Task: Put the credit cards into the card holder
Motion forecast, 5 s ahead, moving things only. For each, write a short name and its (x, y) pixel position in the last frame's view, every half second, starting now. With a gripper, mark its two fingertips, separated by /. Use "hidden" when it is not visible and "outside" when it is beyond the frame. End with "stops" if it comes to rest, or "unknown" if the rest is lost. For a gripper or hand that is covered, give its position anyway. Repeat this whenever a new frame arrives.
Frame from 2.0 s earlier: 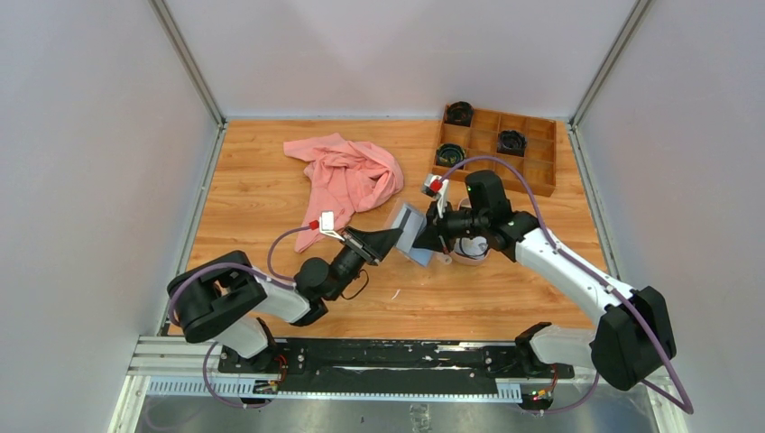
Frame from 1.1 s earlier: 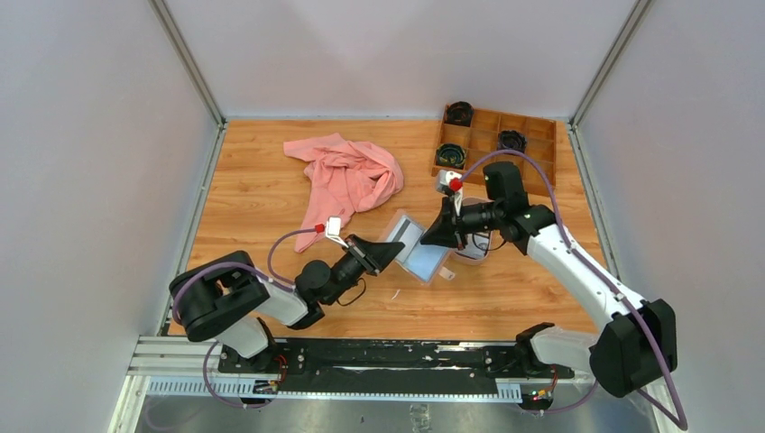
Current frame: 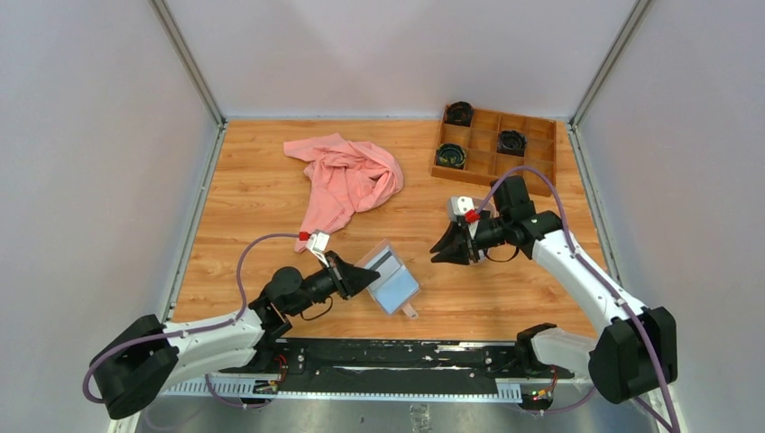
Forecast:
robot's right gripper: (431, 259)/(430, 252) (437, 264)/(435, 254) (440, 264)/(438, 249) (444, 233)/(444, 218) (452, 226)/(453, 213) (455, 230)/(457, 217) (456, 231)/(458, 219) (457, 231)/(459, 219) (457, 231)/(459, 219) (460, 231)/(462, 218) (464, 224)/(465, 208)

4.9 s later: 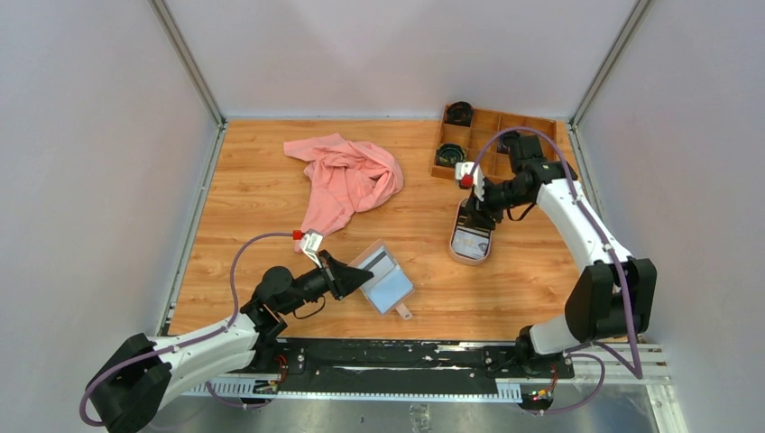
robot's right gripper: (464, 225)/(465, 210) (462, 231)/(461, 214) (465, 232)/(464, 215) (470, 233)/(468, 216) (471, 235)/(471, 219) (471, 245)/(474, 231) (467, 243)/(471, 230) (467, 241)/(469, 236) (470, 237)/(471, 235) (474, 230)/(475, 229) (476, 227)/(476, 227)

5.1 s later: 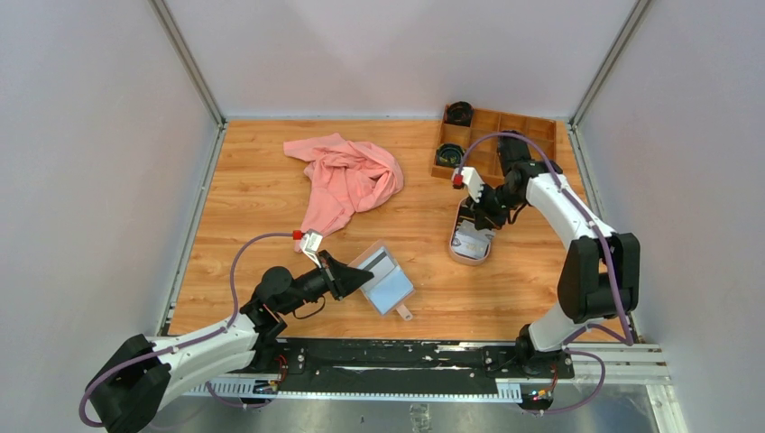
pink card holder with blue sleeves: (382, 278) (382, 279) (382, 279) (382, 280) (382, 286) (392, 288) (397, 288) stops
grey credit card: (478, 232) (479, 228) (463, 228) (451, 232) (426, 255) (407, 281) (401, 281) (400, 281) (401, 283) stops
robot's left gripper: (372, 272)/(372, 272) (372, 273)/(373, 273) (373, 273)/(373, 273) (373, 274)/(373, 274) (374, 278)/(374, 278) (384, 280)/(384, 280) (389, 280)/(389, 280) stops
robot's right gripper: (476, 227)/(476, 227) (477, 223)/(477, 223) (469, 222)/(469, 222) (458, 226)/(458, 226) (434, 249)/(434, 249) (411, 277)/(411, 277) (404, 276)/(404, 276) (404, 276)/(404, 276) (405, 280)/(405, 280) stops

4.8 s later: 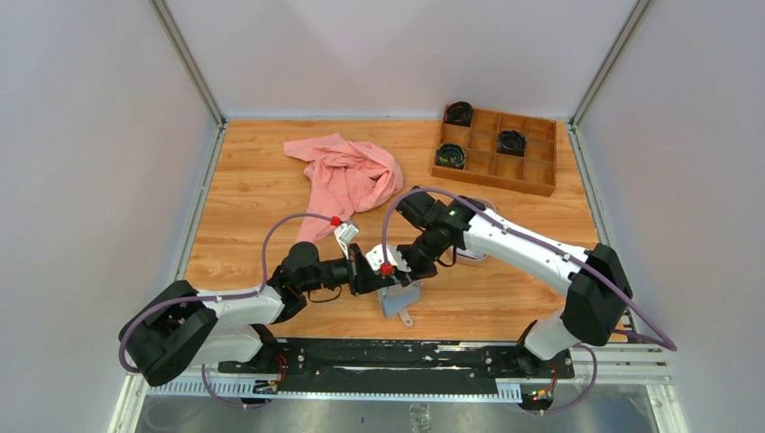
grey credit card: (402, 287) (402, 289) (402, 291) (402, 292) (404, 295) (406, 300) (410, 305) (409, 304) stops
robot's right gripper: (403, 285)/(403, 285) (401, 289)/(401, 289) (404, 293)/(401, 288) (401, 284)/(399, 279) (402, 285)/(401, 284) (400, 297)/(399, 296) (402, 303)/(401, 301) (410, 295)/(407, 290) (416, 306)/(407, 295) (420, 309)/(406, 290) (419, 306)/(407, 287)

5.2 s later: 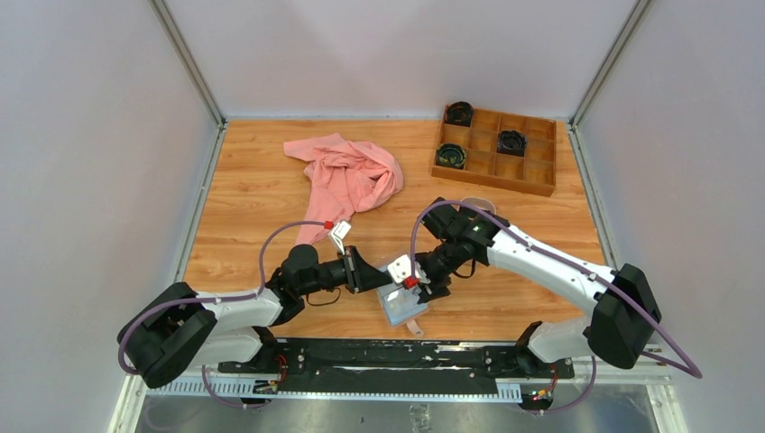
pink card holder with blue sleeves: (400, 291) (400, 291) (400, 291) (400, 291) (397, 281) (392, 272) (387, 268) (386, 264) stops
grey credit card: (404, 304) (404, 304) (404, 304) (404, 304) (402, 293) (398, 284) (393, 278) (392, 275) stops
robot's left gripper: (392, 279)/(392, 279) (392, 279)/(392, 279) (393, 278)/(393, 278) (392, 279)/(392, 279) (391, 274)/(391, 274) (382, 263)/(382, 263) (376, 261)/(377, 261) (374, 258)/(374, 258) stops
robot's right gripper: (418, 303)/(406, 283) (416, 300)/(406, 283) (416, 305)/(405, 288) (416, 306)/(404, 289) (422, 295)/(412, 275) (423, 293)/(414, 275) (424, 286)/(417, 269) (424, 286)/(417, 269) (424, 284)/(417, 268) (423, 281)/(417, 265) (422, 277)/(418, 263)

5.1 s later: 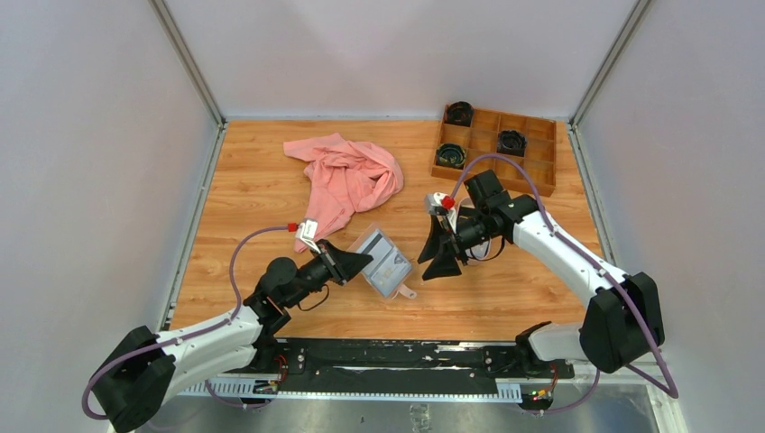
pink card holder with blue sleeves: (382, 261) (381, 260) (381, 255) (384, 248) (382, 242) (379, 231) (380, 230) (384, 231) stops
grey credit card: (390, 272) (388, 270) (388, 266) (392, 257) (390, 251) (389, 239) (390, 237) (393, 238) stops
robot's left gripper: (371, 255)/(371, 255) (369, 254)/(369, 254) (370, 250)/(371, 250) (373, 242)/(373, 242) (372, 239)/(372, 239) (365, 227)/(365, 227) (366, 226)/(367, 226) (371, 226)/(371, 226) stops
robot's right gripper: (422, 277)/(418, 262) (422, 274)/(418, 260) (418, 261)/(417, 254) (413, 253)/(415, 250) (414, 252)/(416, 248) (418, 242)/(420, 238) (414, 235)/(416, 234) stops

